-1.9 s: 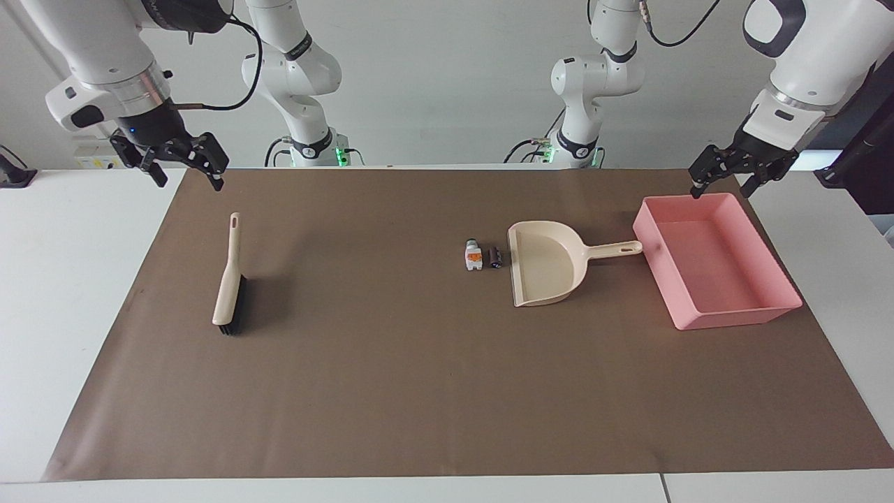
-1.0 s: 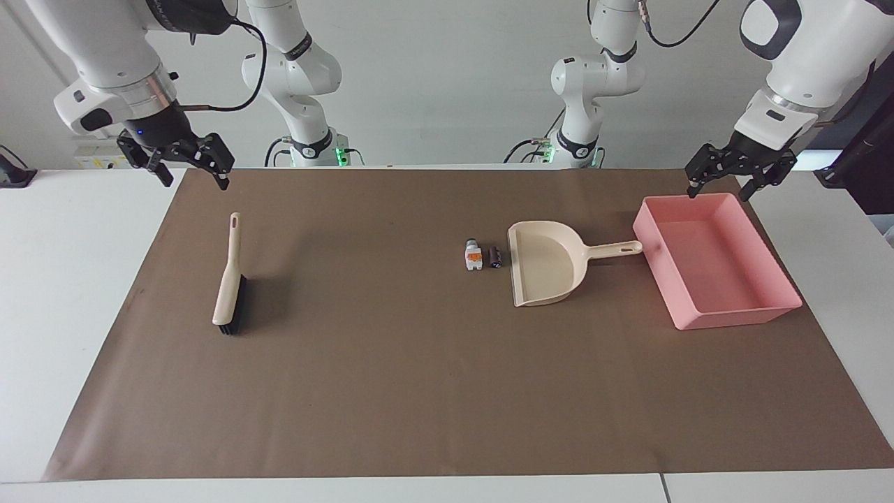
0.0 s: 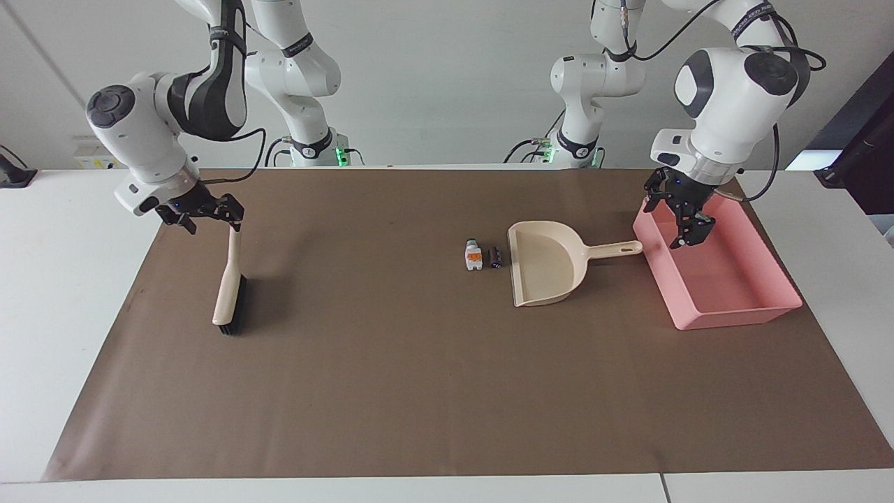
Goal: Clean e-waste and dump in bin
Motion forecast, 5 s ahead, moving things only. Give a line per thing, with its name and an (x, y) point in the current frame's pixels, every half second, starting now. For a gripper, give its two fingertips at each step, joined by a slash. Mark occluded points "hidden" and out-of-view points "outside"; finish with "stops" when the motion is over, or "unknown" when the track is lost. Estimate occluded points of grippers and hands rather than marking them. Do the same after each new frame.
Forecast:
beige hand brush with black bristles: (230, 282) (230, 282) (230, 282) (230, 282) (232, 282) (251, 277) (301, 266) (383, 251) (426, 243) (456, 247) (501, 241)
white, orange and green electronic part: (474, 256) (474, 256) (474, 256) (474, 256) (474, 256) (474, 256) (474, 256) (474, 256) (474, 256) (475, 254) (515, 246)
small black electronic part: (496, 257) (496, 257) (496, 257) (496, 257) (496, 257) (496, 257) (496, 257) (496, 257) (496, 257) (496, 257) (532, 250)
robot's left gripper: (652, 212)/(677, 245) (623, 231)/(640, 262) (601, 240)/(614, 270) (596, 241)/(609, 269) (597, 253)/(602, 264) (607, 246)/(612, 257) (608, 241)/(611, 252) (602, 240)/(606, 251) stops
robot's right gripper: (195, 232)/(236, 230) (212, 244)/(250, 241) (215, 247)/(251, 245) (221, 248)/(251, 246) (235, 249)/(245, 248) (239, 242)/(249, 242) (296, 228)/(307, 227) (381, 214)/(391, 214) (420, 206)/(430, 206) (449, 214)/(458, 214) (488, 210)/(497, 208)

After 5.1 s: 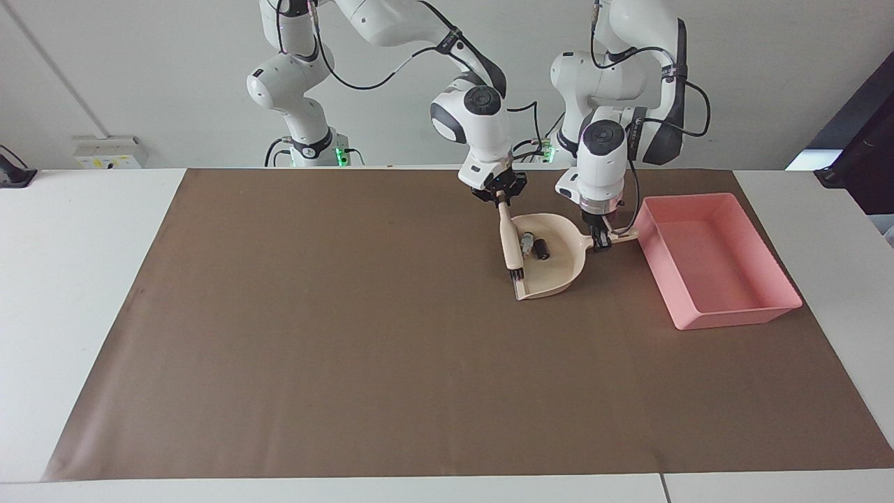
beige hand brush with black bristles: (511, 239) (531, 235) (488, 219) (354, 239) (247, 264) (234, 280) stops
beige dustpan: (552, 254) (552, 254) (550, 257) (592, 246) (657, 237) (748, 221) (760, 229) (744, 240) (758, 230) (724, 225) (630, 241)
white, orange and green electronic part: (525, 245) hidden (535, 254) (574, 243) (637, 233) (726, 217) (735, 228) hidden hidden hidden hidden
small black electronic part: (541, 249) (562, 247) (564, 251) (604, 239) (668, 227) (755, 213) (756, 222) (681, 260) (672, 259) (672, 258) hidden
robot's left gripper: (596, 240)/(599, 251) (594, 242)/(598, 253) (594, 245)/(598, 255) (622, 236)/(626, 247) (703, 219)/(711, 231) (798, 200)/(808, 210) (815, 205)/(823, 216) (800, 215)/(807, 227) (817, 198)/(825, 210) (779, 195)/(787, 207) (670, 224)/(675, 236)
robot's right gripper: (498, 207)/(507, 206) (521, 203)/(530, 200) (489, 182)/(499, 180) (362, 188)/(374, 188) (247, 220)/(258, 220) (236, 242)/(246, 242) (241, 249)/(251, 249) (234, 248)/(245, 247) (238, 249)/(248, 249) (229, 248)/(262, 245) (228, 240)/(270, 238)

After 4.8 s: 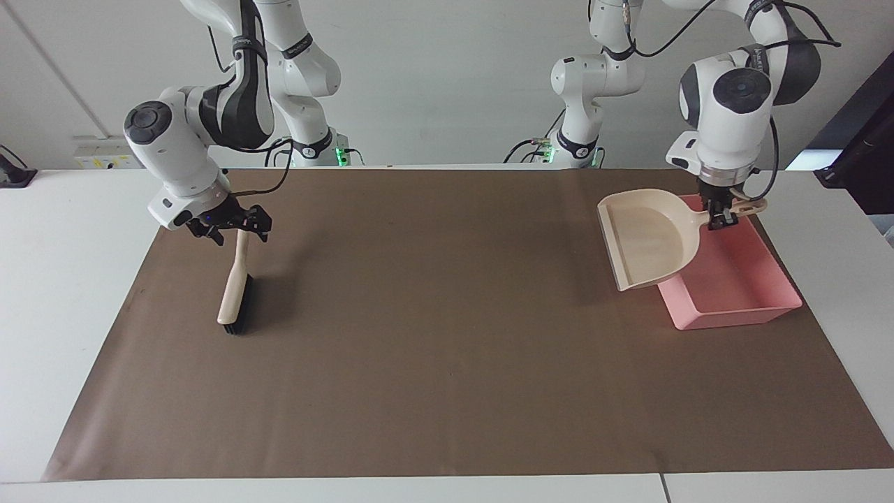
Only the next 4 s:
beige dustpan: (658, 235) (578, 253) (570, 261) (564, 267) stops
robot's left gripper: (712, 214)/(718, 226) (622, 239)/(626, 250) (613, 255)/(616, 266) (608, 258)/(611, 268) (601, 244)/(611, 271) (608, 220)/(645, 232) (648, 217)/(688, 217) (698, 176)/(743, 174) (697, 178)/(742, 175)
robot's right gripper: (223, 243)/(264, 240) (232, 230)/(277, 229) (186, 177)/(237, 179) (179, 176)/(229, 179) (176, 179)/(226, 182) (176, 179)/(226, 182) (173, 178)/(224, 182) (179, 178)/(230, 181) (181, 178)/(233, 181)

